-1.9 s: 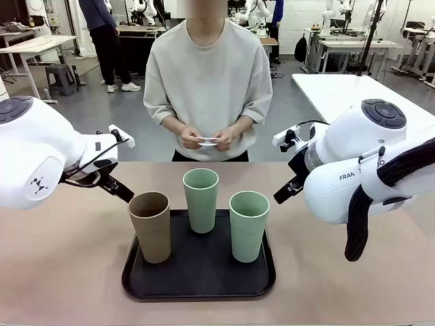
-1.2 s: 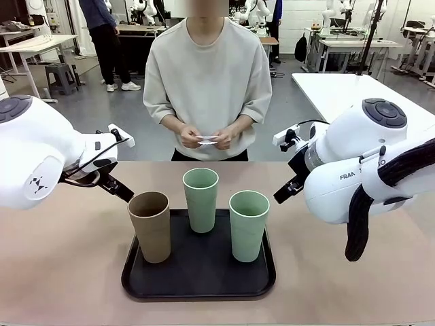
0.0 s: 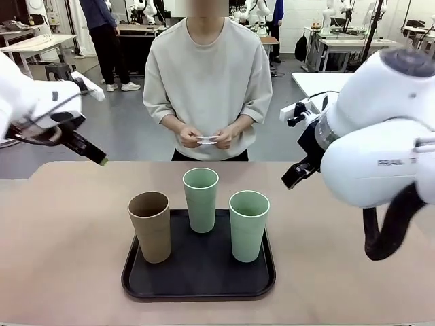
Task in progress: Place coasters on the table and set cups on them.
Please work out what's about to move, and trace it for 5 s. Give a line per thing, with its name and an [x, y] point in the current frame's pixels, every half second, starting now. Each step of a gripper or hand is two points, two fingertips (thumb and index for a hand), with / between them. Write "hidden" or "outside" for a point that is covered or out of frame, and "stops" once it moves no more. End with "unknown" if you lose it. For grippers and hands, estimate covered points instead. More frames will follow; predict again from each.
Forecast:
white paper coaster: [207, 137] [206, 137] [206, 137] [206, 137] [206, 137] [206, 137] [206, 137] [205, 138] [188, 140] [115, 168] [84, 193]
hand on the left: [199, 134]/[202, 140] [197, 134]/[200, 139] [194, 135]/[199, 139] [197, 135]/[199, 141] [197, 135]/[199, 142] [197, 135]/[199, 142] [196, 136]/[200, 142] [195, 136]/[200, 142] [180, 137]/[184, 143] [107, 162]/[103, 162] [76, 188]/[69, 184]
robot's left gripper: [102, 164]/[77, 147] [59, 207]/[38, 187] [60, 208]/[39, 189] [57, 173]/[49, 184] [4, 130]/[14, 166] outside outside outside outside stops
robot's right gripper: [318, 170]/[290, 186] [358, 218]/[320, 234] [358, 217]/[320, 233] [379, 198]/[350, 185] [422, 184]/[430, 142] [433, 228]/outside outside outside stops

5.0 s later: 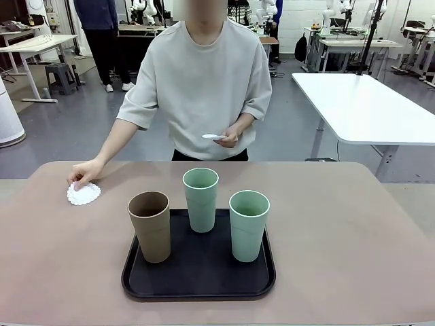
white paper coaster: [214, 137] [207, 138] [200, 140] [194, 140] [192, 140] [194, 140] [202, 139] [207, 139] stops
hand on the left: [76, 188]/[69, 184] [143, 157]/[141, 159] [184, 138]/[185, 144] [186, 139]/[187, 144] [186, 139]/[188, 143] [188, 138]/[189, 143] [195, 138]/[196, 142] [199, 137]/[200, 142] stops
hand on the right: [222, 135]/[214, 140] [215, 137]/[209, 142] [208, 138]/[204, 143] [199, 140]/[197, 144] [197, 139]/[194, 143] [199, 139]/[196, 143] [207, 139]/[204, 143] [213, 138]/[210, 143] stops
robot's left gripper: outside outside outside outside [39, 174]/[42, 163] [76, 208]/[84, 188] [76, 212]/[85, 191] [81, 209]/[94, 187] [83, 195]/[99, 170] [77, 210]/[93, 187] [77, 210]/[93, 187]

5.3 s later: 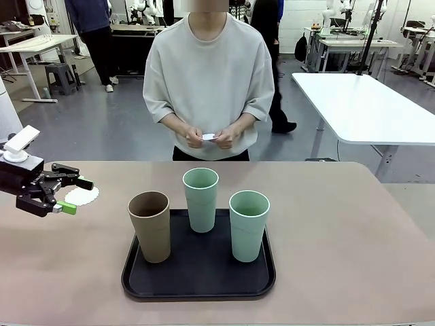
robot's left gripper: [77, 211]/[94, 187] [91, 222]/[106, 196] [108, 227]/[122, 202] [120, 228]/[134, 204] [127, 233]/[142, 209] [133, 239]/[149, 214] [135, 242]/[151, 217] [140, 246]/[157, 221] [147, 249]/[164, 224] [161, 241]/[165, 235] [151, 246]/[166, 224]

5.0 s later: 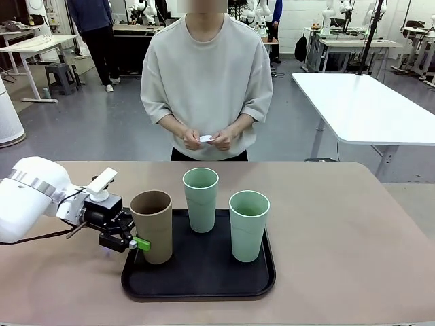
brown cup: [153, 225] [122, 164] [117, 152] [106, 144] [76, 126] [42, 112] [37, 106] [38, 109] [43, 123] [49, 139] [57, 152]
robot's left gripper: [151, 246]/[166, 224] [123, 193]/[142, 169] [118, 179]/[135, 157] [117, 177]/[135, 155] [76, 147]/[93, 129] [48, 131]/[60, 116] [42, 124]/[51, 109] [44, 127]/[53, 112] [47, 135]/[57, 122] [51, 150]/[60, 139] [60, 165]/[68, 155]

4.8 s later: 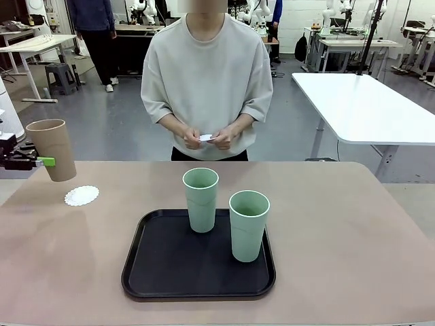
brown cup: [53, 149] [62, 155] [65, 160] [66, 162] [67, 164] [69, 168] [70, 171] [71, 173] stops
robot's left gripper: [56, 162]/[64, 151] [65, 168]/[73, 157] [68, 172]/[76, 161] [68, 173]/[76, 163] [70, 177]/[78, 166] [73, 180]/[81, 168] [73, 184]/[81, 171] [74, 185]/[82, 173] stops

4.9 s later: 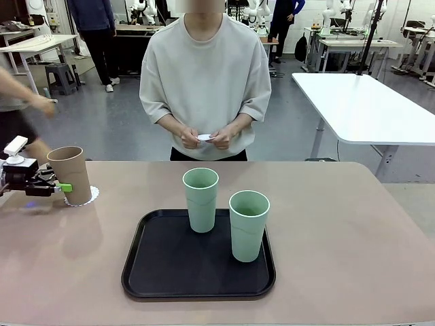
robot's left gripper: [73, 188]/[82, 175] [73, 188]/[82, 175] [73, 189]/[83, 174] [72, 190]/[82, 174] [71, 191]/[82, 175] [69, 198]/[81, 183] [64, 197]/[77, 182] [54, 193]/[66, 177] [32, 184]/[47, 165] [13, 198]/[35, 174] [29, 189]/[37, 165]

